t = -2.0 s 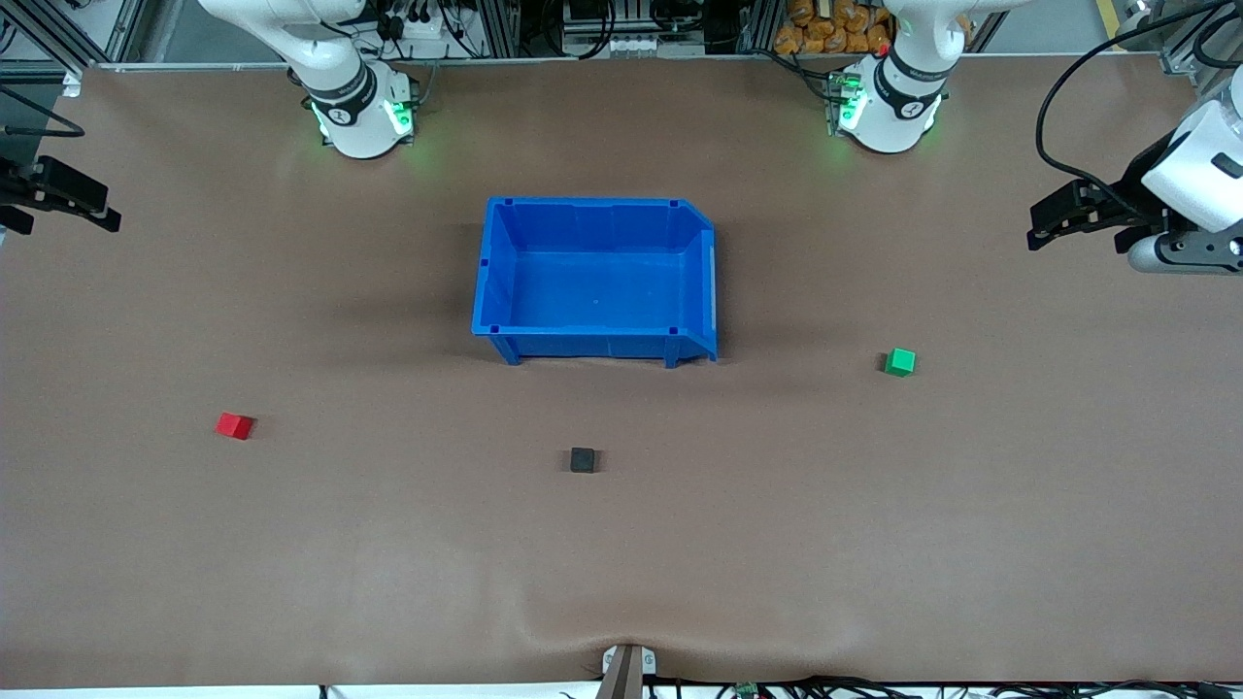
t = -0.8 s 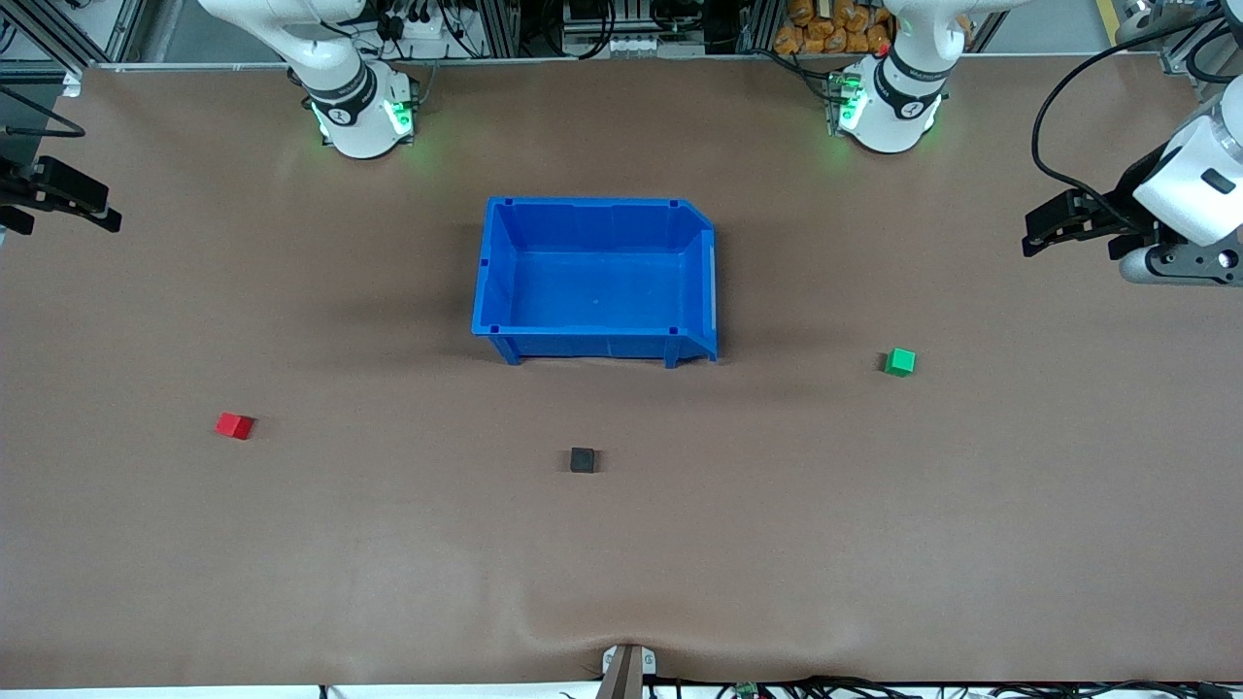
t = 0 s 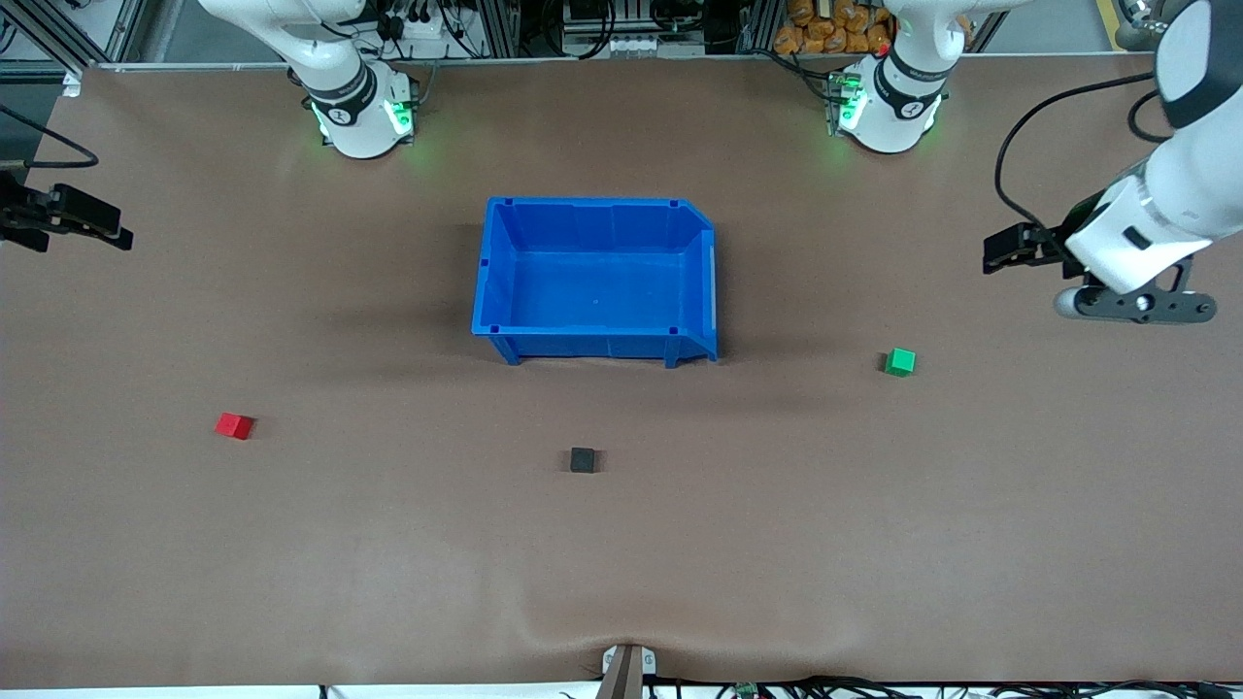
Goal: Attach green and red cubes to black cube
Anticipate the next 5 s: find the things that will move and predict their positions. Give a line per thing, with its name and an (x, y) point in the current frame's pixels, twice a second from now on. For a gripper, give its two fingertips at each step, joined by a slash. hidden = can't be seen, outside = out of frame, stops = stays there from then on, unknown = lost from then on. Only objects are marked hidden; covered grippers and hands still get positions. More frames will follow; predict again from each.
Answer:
robot's left gripper: (988, 272)/(1063, 277) (944, 312)/(1010, 318) (904, 347)/(966, 358) (885, 366)/(942, 377) (885, 367)/(940, 380) (884, 371)/(934, 382) (875, 371)/(917, 381) (877, 370)/(916, 380) (880, 371)/(911, 378) (886, 373)/(907, 378) (893, 381)/(914, 382)
robot's right gripper: (51, 245)/(129, 243) (55, 256)/(131, 254) (60, 271)/(134, 270) (76, 288)/(148, 287) (86, 301)/(156, 301) (102, 317)/(169, 317) (112, 335)/(178, 335) (119, 354)/(184, 355) (126, 364)/(190, 364) (138, 382)/(200, 383) (145, 395)/(205, 396)

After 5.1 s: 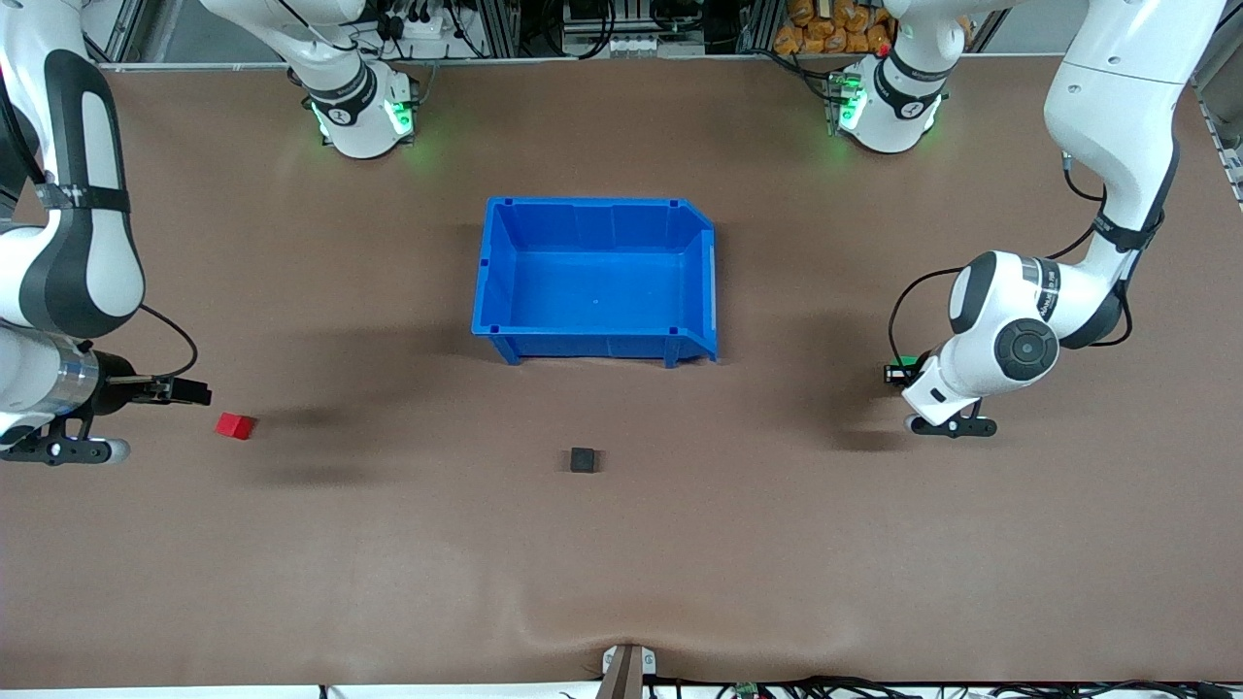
green cube: (903, 365) (894, 377) (881, 390) (844, 402) (807, 414) (769, 425) (726, 430) (694, 435) (670, 444) (652, 452) (639, 457)
robot's left gripper: (894, 382)/(915, 383) (888, 393)/(908, 388) (882, 405)/(899, 395) (870, 422)/(884, 407) (823, 440)/(834, 422) (774, 438)/(783, 418) (733, 441)/(740, 421) (697, 447)/(703, 426) (677, 453)/(681, 432) (660, 461)/(661, 440) (649, 462)/(649, 441)
robot's right gripper: (145, 396)/(206, 398) (145, 399)/(204, 402) (162, 412)/(218, 415) (163, 417)/(219, 421) (176, 420)/(229, 425) (181, 419)/(233, 424) (180, 419)/(231, 426) (190, 421)/(240, 427) (202, 420)/(247, 426) (212, 423)/(245, 428) (222, 424)/(241, 428)

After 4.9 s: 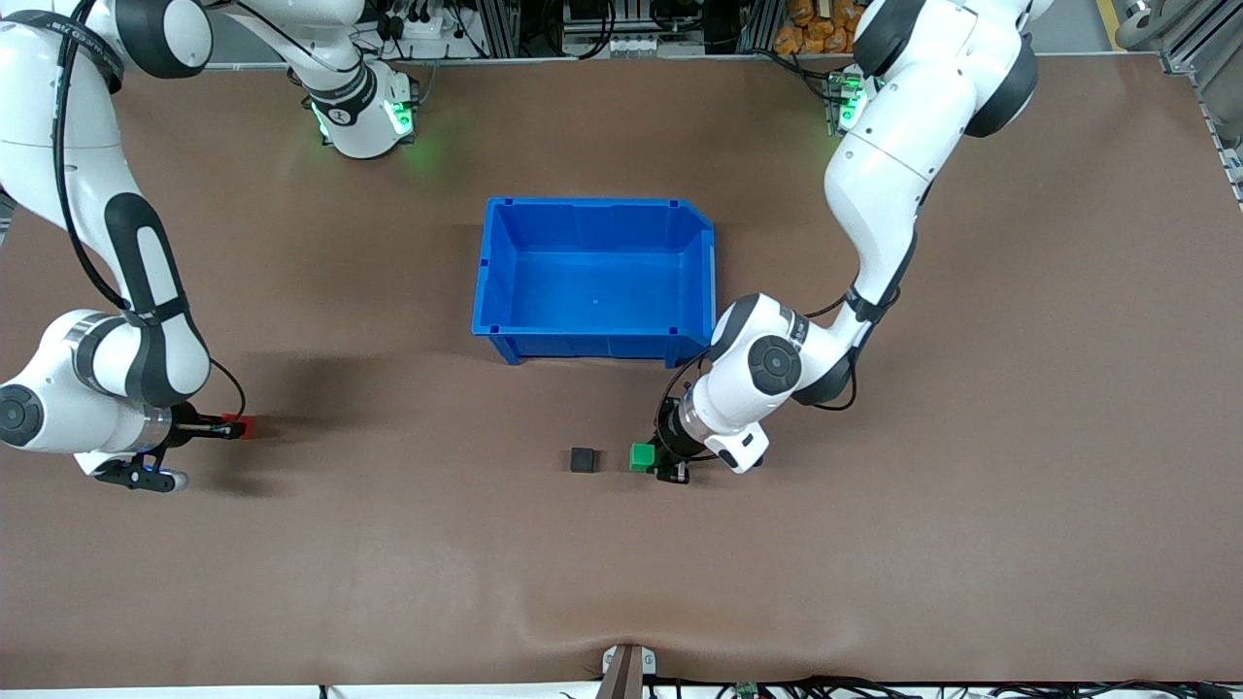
green cube: (643, 456) (627, 458) (612, 460) stops
red cube: (239, 425) (243, 421) (253, 415) (267, 412) (288, 412) (306, 412) (327, 415) (348, 420) (372, 430) (397, 440) (422, 443)
robot's left gripper: (651, 463)/(651, 442) (636, 465)/(635, 444) (620, 466)/(619, 445) (619, 465)/(618, 445) (615, 463)/(614, 442) (620, 472)/(618, 422) (648, 470)/(656, 416) (710, 448)/(740, 397) (791, 422)/(839, 383) (866, 377)/(927, 350) (922, 330)/(990, 312)
robot's right gripper: (220, 425)/(240, 428) (229, 418)/(248, 424) (239, 410)/(257, 419) (254, 407)/(271, 418) (278, 405)/(294, 419) (297, 405)/(311, 421) (314, 407)/(325, 425) (344, 409)/(353, 430) (368, 417)/(373, 439) (397, 428)/(398, 451) (422, 433)/(421, 456)

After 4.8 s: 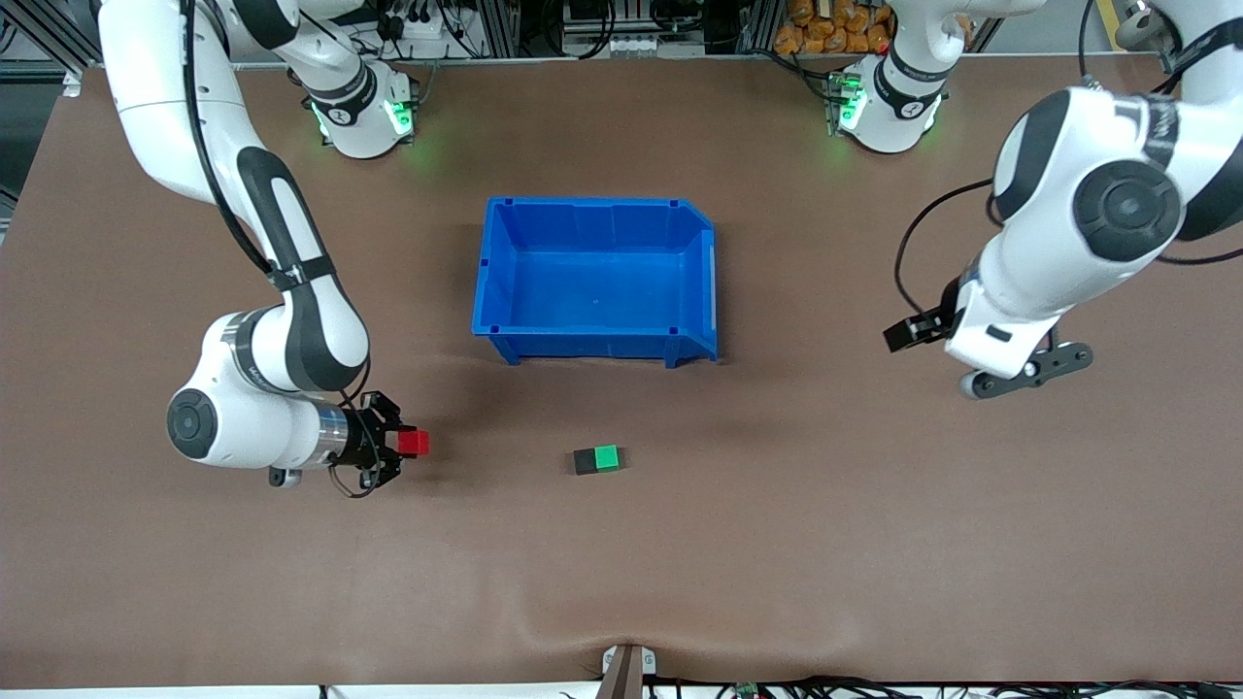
red cube: (412, 443) (441, 444) (471, 446) (506, 444) (525, 448) (535, 457) (542, 466) (552, 462) stops
robot's left gripper: (902, 344)/(967, 323) (977, 296)/(1049, 280) (1010, 265)/(1087, 249) (1022, 256)/(1101, 243) (1027, 241)/(1110, 235) (1043, 244)/(1128, 242) (1044, 247)/(1129, 245) (1038, 247)/(1123, 246) (1038, 249)/(1123, 248) (1033, 250)/(1117, 249) (1027, 249)/(1112, 250)
robot's right gripper: (412, 431)/(412, 454) (441, 433)/(439, 456) (474, 435)/(471, 457) (505, 432)/(502, 454) (532, 435)/(528, 458) (537, 447)/(532, 469) (542, 454)/(538, 476) (552, 451)/(548, 473) (557, 450)/(554, 472) stops

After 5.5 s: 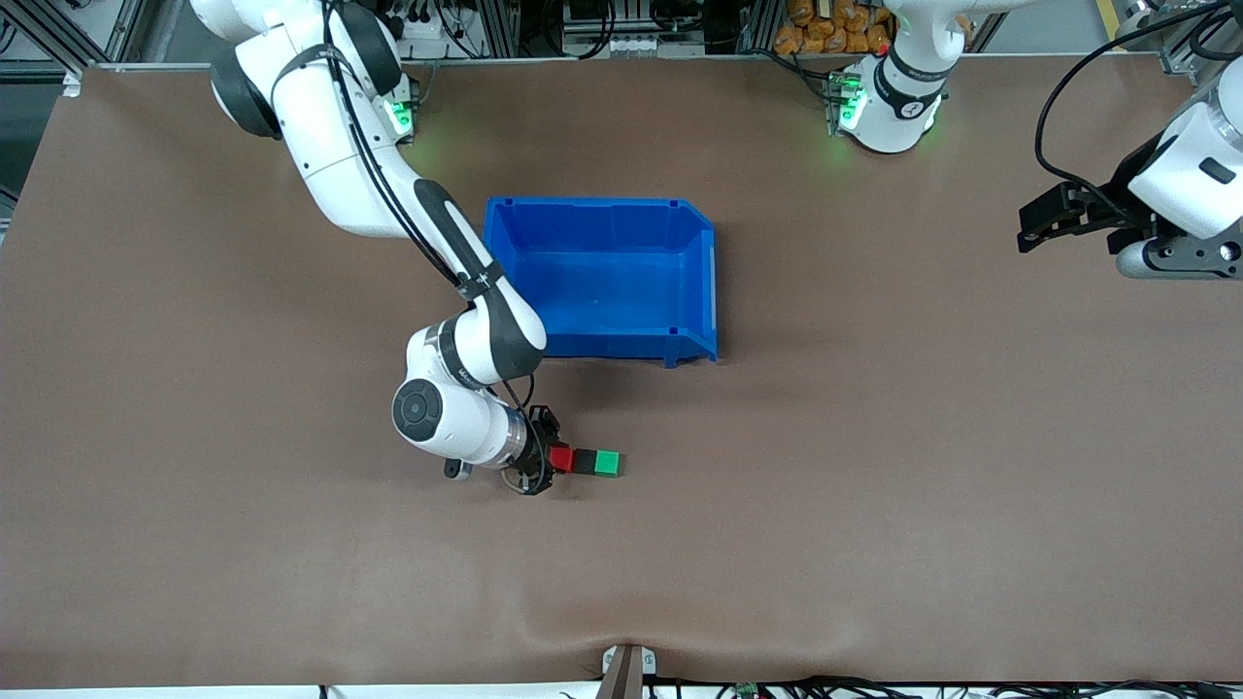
robot's right gripper: (564, 448)/(561, 470) (564, 443)/(560, 472) (562, 436)/(556, 479) (559, 434)/(552, 486) (555, 438)/(549, 491) (554, 441)/(548, 495) (546, 434)/(540, 488) (532, 427)/(527, 482) (515, 420)/(518, 476) (483, 415)/(492, 471) (442, 407)/(464, 461)

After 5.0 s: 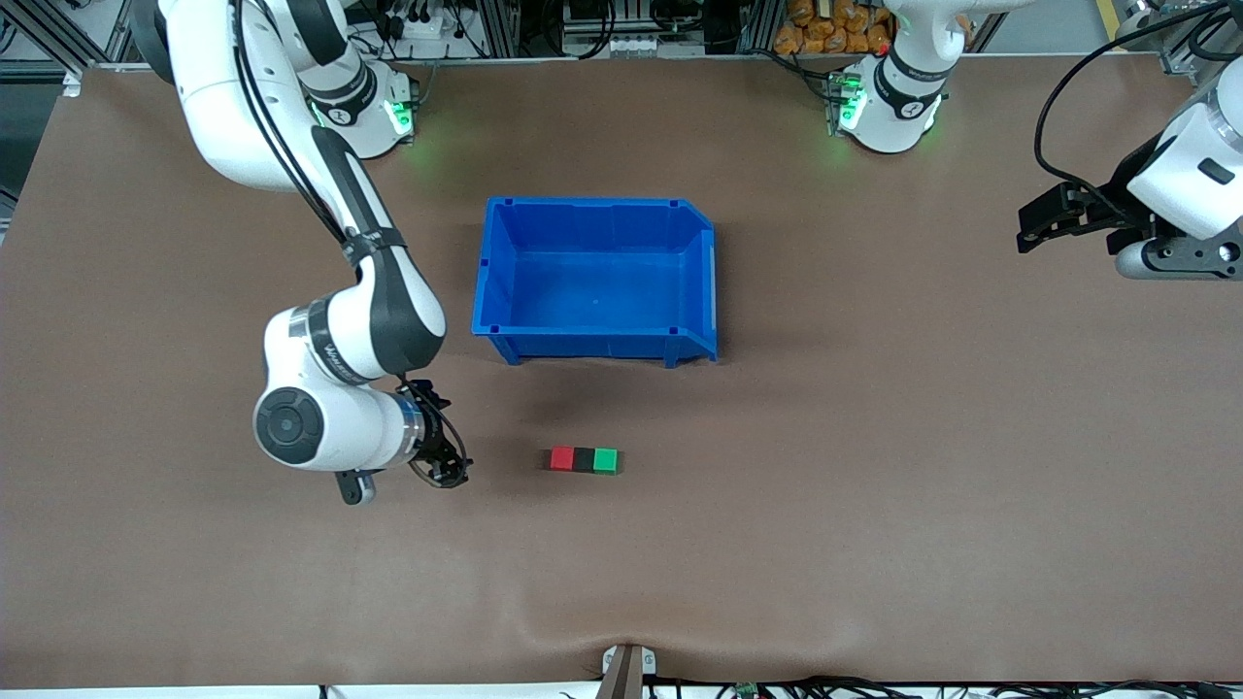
robot's right gripper: (445, 406)/(466, 461) (393, 398)/(422, 449) (335, 397)/(370, 446) (286, 389)/(327, 435) (238, 380)/(284, 422) (207, 378)/(259, 412) (163, 376)/(220, 402) (123, 365)/(189, 382) (78, 349)/(148, 360) (47, 309)/(117, 321) (24, 277)/(98, 290)

